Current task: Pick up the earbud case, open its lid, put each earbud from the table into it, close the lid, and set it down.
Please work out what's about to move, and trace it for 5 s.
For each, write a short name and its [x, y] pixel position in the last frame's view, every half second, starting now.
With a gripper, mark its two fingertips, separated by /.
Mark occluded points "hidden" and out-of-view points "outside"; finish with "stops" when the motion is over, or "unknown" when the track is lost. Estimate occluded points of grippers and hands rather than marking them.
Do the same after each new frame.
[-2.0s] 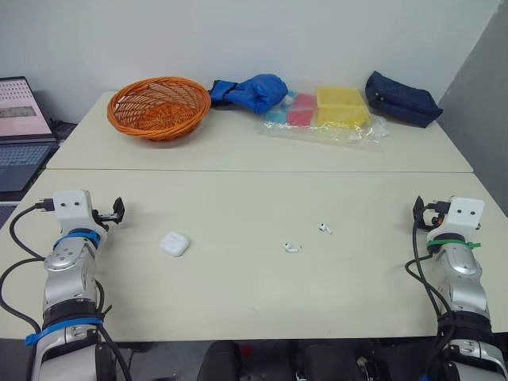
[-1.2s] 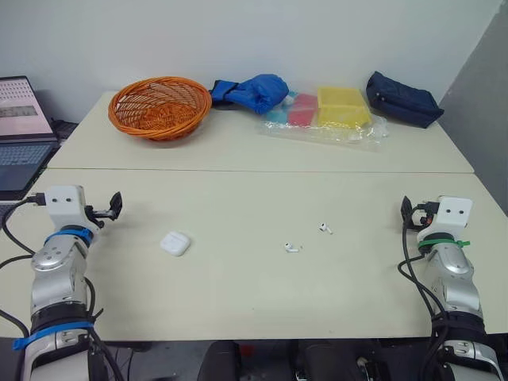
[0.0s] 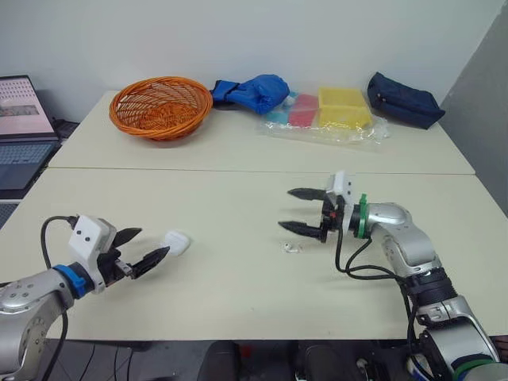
white earbud case: [175, 244] [175, 244] [174, 240] [241, 177] [259, 180] [266, 178] [267, 176] [271, 180] [277, 188] [273, 193] [266, 197]
left gripper: [142, 229]/[170, 247] [160, 237]/[186, 253] [163, 235]/[185, 248] [236, 164]/[245, 193] [257, 166]/[259, 196] [266, 163]/[265, 193] [266, 161]/[266, 191] [263, 159]/[263, 193] [259, 157]/[258, 199] [259, 169]/[257, 204] [259, 183]/[256, 208]
right gripper: [278, 223]/[287, 192] [261, 247]/[261, 209] [264, 243]/[266, 205] [263, 188]/[276, 161] [255, 190]/[269, 170] [252, 190]/[266, 175] [254, 188]/[267, 177] [260, 191]/[272, 180] [270, 198]/[279, 185] [267, 202]/[276, 188] [261, 206]/[270, 191]

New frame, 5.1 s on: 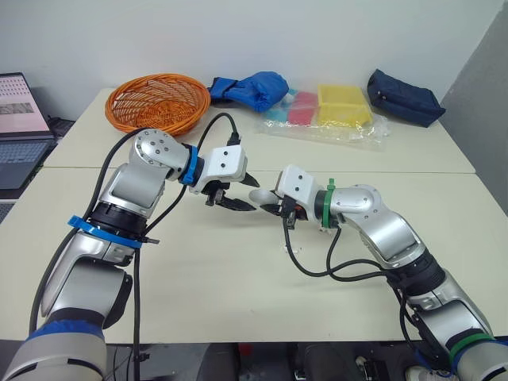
white earbud case: [264, 198] [266, 198] [264, 197] [263, 196] [263, 196] [262, 196] [264, 199] [266, 202] [268, 196] [258, 181] [249, 182]
left gripper: [260, 186]/[256, 209] [263, 187]/[260, 209] [262, 187]/[261, 204] [261, 187]/[262, 204] [260, 187]/[262, 204] [259, 188]/[263, 205] [261, 194]/[266, 209] [263, 199]/[269, 213] [265, 196]/[272, 208] [254, 184]/[264, 192] [244, 185]/[256, 192]
right gripper: [260, 206]/[269, 192] [262, 206]/[271, 192] [261, 205]/[270, 191] [261, 206]/[269, 190] [261, 208]/[269, 190] [261, 208]/[270, 187] [265, 204]/[276, 178] [268, 199]/[283, 168] [279, 185]/[296, 154] [297, 215]/[308, 186] [293, 248]/[300, 218]

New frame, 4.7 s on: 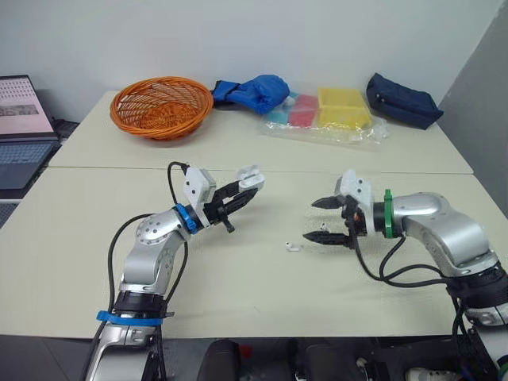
white earbud case: [250, 179] [248, 184] [248, 187] [251, 189] [252, 194] [255, 197] [257, 198] [258, 199] [259, 198] [261, 196] [262, 194]
white earbud: [292, 248] [292, 248] [297, 249] [355, 254] [427, 271] [439, 271] [440, 269] [445, 274] [433, 269] [407, 254] [382, 239]
left gripper: [246, 182]/[258, 189] [243, 187]/[255, 195] [242, 190]/[255, 198] [245, 192]/[258, 200] [246, 197]/[260, 205] [249, 200]/[262, 208] [251, 201]/[264, 209] [251, 201]/[265, 209] [253, 201]/[266, 208] [254, 199]/[268, 207] [256, 197]/[269, 205]
right gripper: [302, 236]/[311, 205] [287, 256]/[293, 227] [287, 258]/[291, 241] [346, 258]/[348, 250] [421, 277]/[420, 268] [432, 277]/[432, 268] [431, 276]/[431, 263] [436, 283]/[436, 264] [425, 277]/[425, 258] [401, 260]/[402, 246] [377, 243]/[378, 234]

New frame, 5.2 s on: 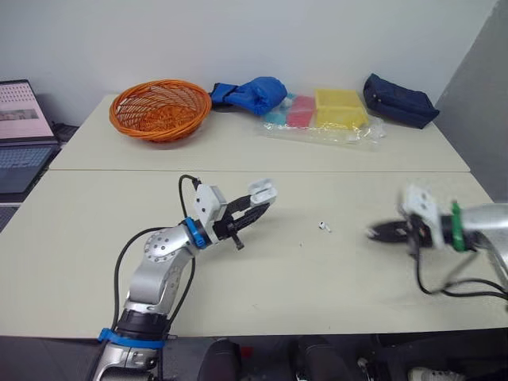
white earbud case: [263, 193] [274, 178] [278, 171] [276, 169] [275, 168] [272, 174] [270, 182] [270, 188] stops
white earbud: [371, 233] [303, 169] [274, 134] [276, 117] [274, 120] [340, 197] [410, 257] [435, 285] [433, 289] [431, 288] [426, 285]
left gripper: [256, 196]/[270, 204] [269, 180]/[283, 188] [273, 173]/[287, 181] [270, 173]/[285, 180] [269, 172]/[283, 179] [266, 178]/[280, 185] [264, 186]/[278, 194] [263, 191]/[277, 200] [262, 193]/[277, 202] stops
right gripper: [367, 237]/[368, 229] [296, 173]/[302, 163] [266, 137]/[274, 130] [268, 118]/[275, 116] [267, 122]/[272, 120] [334, 200]/[339, 192] [406, 262]/[406, 253] [430, 294]/[430, 276] [435, 300]/[426, 269] [447, 296]/[424, 268] [436, 293]/[417, 278]

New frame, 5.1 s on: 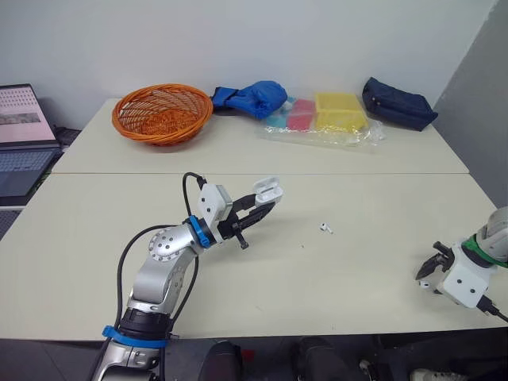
white earbud case: [268, 191] [268, 192] [269, 193] [270, 194] [271, 195] [272, 197] [270, 202] stops
white earbud: [425, 284] [428, 282] [430, 281] [427, 279] [429, 278] [446, 282] [438, 281] [436, 280] stops
left gripper: [261, 194]/[275, 202] [262, 195]/[276, 203] [262, 196]/[276, 204] [263, 197]/[277, 205] [264, 198]/[278, 206] [265, 199]/[280, 208] [263, 205]/[278, 213] stops
right gripper: [434, 292]/[416, 279] [430, 289]/[422, 278] [424, 283]/[423, 275] [408, 270]/[409, 265] [398, 254]/[399, 252] [410, 239]/[412, 234] [438, 271]/[440, 255] [440, 281]/[435, 264] [441, 291]/[430, 272] [439, 293]/[427, 275] [433, 286]/[422, 268]

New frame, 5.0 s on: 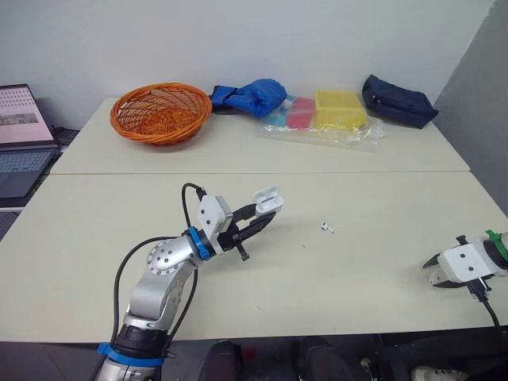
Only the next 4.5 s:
white earbud: [433, 278] [434, 280] [433, 278] [429, 274] [412, 257] [410, 255] [407, 252] [405, 250] [405, 250] [442, 274]
right gripper: [433, 286]/[422, 268] [435, 280]/[425, 262] [444, 290]/[432, 272] [436, 281]/[426, 264] [428, 269]/[419, 252] [421, 266]/[413, 250] [415, 263]/[406, 247] [409, 260]/[400, 244] [406, 256]/[400, 244] [443, 280]/[438, 269]

